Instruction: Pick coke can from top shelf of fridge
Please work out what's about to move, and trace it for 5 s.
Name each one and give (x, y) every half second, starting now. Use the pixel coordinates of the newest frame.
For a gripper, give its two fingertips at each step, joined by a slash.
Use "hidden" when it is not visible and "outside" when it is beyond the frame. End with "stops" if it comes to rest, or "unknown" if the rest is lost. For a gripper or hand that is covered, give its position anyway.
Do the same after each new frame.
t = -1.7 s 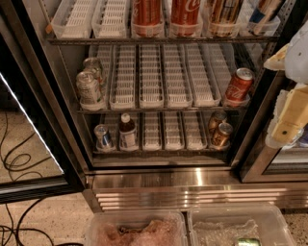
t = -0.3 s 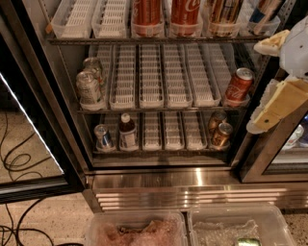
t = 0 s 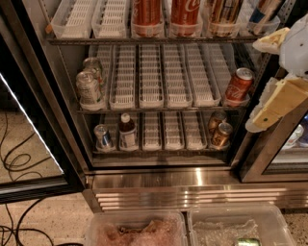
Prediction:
robot gripper: (250, 127)/(254, 45) (242, 120)/(247, 36) (225, 110)/(233, 25) (204, 97)/(216, 12) (184, 85)/(198, 0) (161, 79)/(175, 0) (147, 74)/(161, 0) (136, 72)/(154, 0) (130, 72)/(151, 0) (128, 70)/(151, 0) (125, 68)/(151, 0)

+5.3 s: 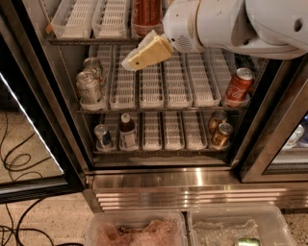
robot gripper: (126, 64)/(154, 0) (125, 60)/(156, 0) (124, 57)/(157, 0) (123, 53)/(158, 0) (124, 49)/(161, 0) (124, 45)/(164, 0) (120, 37)/(165, 0) (114, 39)/(162, 0) (107, 40)/(158, 0) (108, 37)/(161, 0) (111, 30)/(168, 0)

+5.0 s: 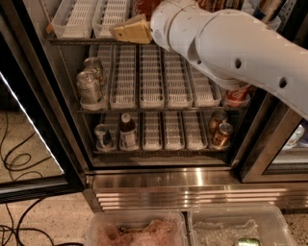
red Coca-Cola can: (147, 13) (147, 13) (147, 13) (147, 13) (147, 13) (147, 13) (147, 13) (147, 13) (146, 13) (145, 12) (144, 1)
robot gripper: (111, 30)/(168, 0) (109, 30)/(167, 0) (103, 32)/(161, 0) (103, 32)/(162, 0) (104, 29)/(165, 0) (101, 20)/(161, 0) (106, 15)/(160, 0) (120, 3)/(157, 0) (126, 0)/(156, 0) stops

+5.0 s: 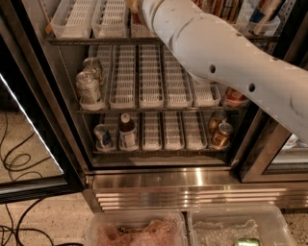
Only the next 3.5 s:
red Coca-Cola can: (144, 1) (142, 0) (147, 11) (153, 29) (160, 46) (148, 72) (136, 99) (134, 104)
robot gripper: (127, 0)/(156, 0) (124, 0)/(156, 0) (126, 12)/(160, 3) (131, 29)/(167, 7) (135, 46)/(174, 12) (123, 73)/(161, 39) (111, 100)/(148, 66) (109, 105)/(146, 72)

